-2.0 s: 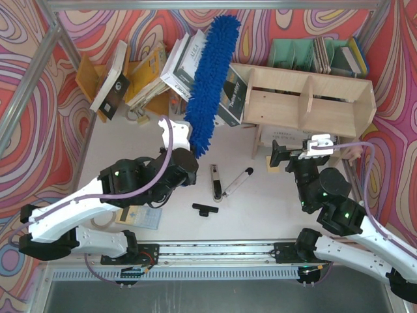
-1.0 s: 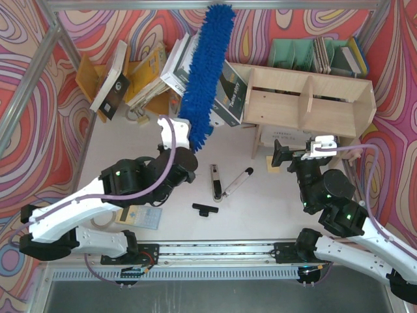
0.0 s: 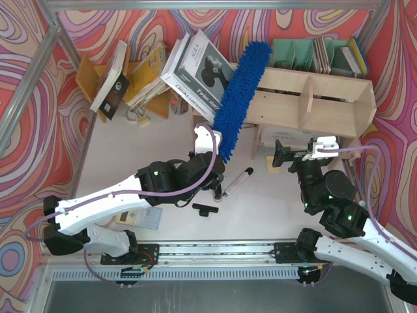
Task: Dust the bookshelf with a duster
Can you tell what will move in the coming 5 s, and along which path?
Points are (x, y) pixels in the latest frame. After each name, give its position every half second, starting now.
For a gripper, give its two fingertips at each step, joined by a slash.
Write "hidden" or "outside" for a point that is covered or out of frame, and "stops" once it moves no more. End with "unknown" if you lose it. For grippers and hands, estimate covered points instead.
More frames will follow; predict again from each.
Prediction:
blue fluffy duster: (236, 110) (216, 97) (233, 106) (215, 91) (219, 79) (229, 79) (223, 68) (232, 72) (242, 84) (237, 75) (241, 82)
robot's left gripper: (211, 170)/(218, 172) (195, 162)/(203, 164) (207, 166)/(214, 168) (187, 163)/(194, 166) (187, 155)/(193, 159) (176, 137)/(182, 141) (161, 117)/(167, 123) (168, 114)/(173, 120) (179, 124)/(183, 130) (166, 112)/(171, 117) (176, 120)/(181, 126)

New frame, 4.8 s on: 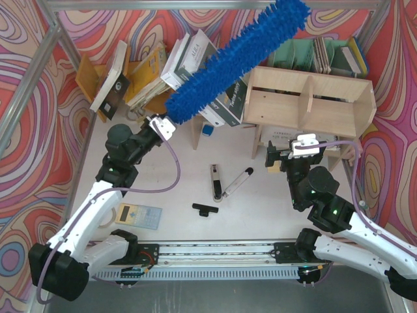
blue fluffy duster: (232, 65) (251, 101) (242, 89) (239, 86) (255, 116) (239, 91) (223, 66) (222, 65) (245, 89) (258, 105) (235, 55)
robot's left gripper: (169, 113)/(174, 118) (189, 135)/(191, 141) (173, 121)/(177, 127) (174, 120)/(178, 126) (189, 137)/(191, 143) (174, 125)/(178, 131) (156, 112)/(161, 117) (159, 112)/(164, 117) (181, 125)/(184, 131) (193, 135)/(195, 141) (189, 115)/(194, 120)

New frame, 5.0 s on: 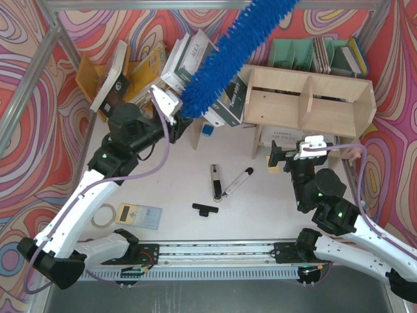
blue fluffy duster: (233, 52) (237, 54) (240, 56) (244, 67) (246, 74) (247, 75) (249, 76) (261, 83) (272, 90) (270, 89) (262, 84)
robot's left gripper: (188, 114)/(193, 119) (195, 120)/(202, 122) (213, 126)/(220, 128) (222, 134)/(230, 136) (224, 137)/(231, 138) (225, 136)/(232, 138) (223, 138)/(230, 140) (231, 144)/(239, 147) (245, 157)/(251, 160) (224, 145)/(231, 147) (228, 148)/(235, 151)
robot's right gripper: (274, 141)/(305, 137) (272, 141)/(302, 137) (272, 141)/(302, 137) (273, 141)/(303, 137) (273, 141)/(303, 137) (273, 141)/(303, 137) (268, 136)/(298, 135) (284, 135)/(314, 138) (298, 141)/(328, 146) (295, 141)/(324, 146) (298, 142)/(328, 147)

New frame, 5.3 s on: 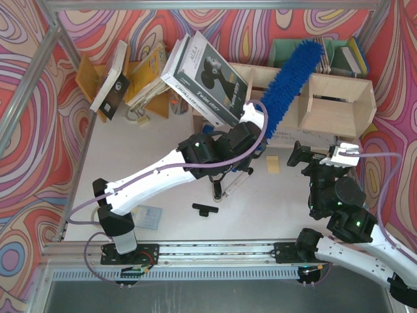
blue fluffy duster: (281, 97) (292, 113) (250, 76) (260, 84) (294, 108) (307, 112) (323, 104) (332, 119) (329, 129) (327, 121) (329, 115)
robot's left gripper: (242, 155)/(249, 158) (244, 165)/(251, 169) (221, 141)/(228, 143) (230, 148)/(237, 151) (251, 163)/(257, 167) (255, 162)/(261, 167) (268, 155)/(274, 160) (274, 163)/(279, 168) (265, 174)/(270, 180) (265, 153)/(271, 158) (272, 144)/(278, 149)

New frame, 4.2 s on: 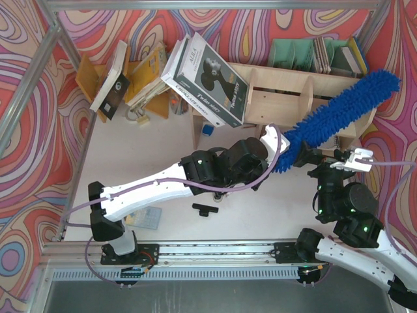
blue fluffy duster: (326, 124) (328, 118) (330, 113) (320, 111) (304, 111) (287, 112) (255, 132) (246, 143) (248, 140) (252, 137) (262, 146)
robot's left gripper: (263, 169)/(268, 175) (266, 141)/(272, 145) (273, 152)/(279, 157) (276, 165)/(281, 170) (263, 167)/(268, 173) (240, 170)/(246, 175) (214, 193)/(221, 197) (211, 203)/(218, 206) (215, 198)/(222, 201) (215, 198)/(222, 201) (227, 204)/(233, 208)

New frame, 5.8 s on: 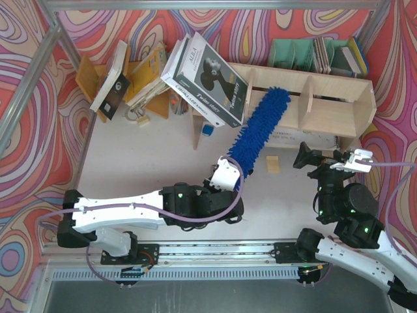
blue fluffy duster: (253, 143) (259, 154) (235, 164) (243, 142) (261, 137) (259, 143) (262, 131) (256, 137) (247, 123) (258, 141) (261, 134)
robot's left gripper: (215, 199)/(221, 203) (214, 210)/(220, 215) (186, 215)/(192, 220) (198, 199)/(204, 204) (214, 193)/(220, 198) (214, 196)/(220, 201) (215, 184)/(221, 189) (214, 191)/(220, 195) (208, 181)/(215, 184) (220, 199)/(226, 203) (217, 193)/(224, 197)

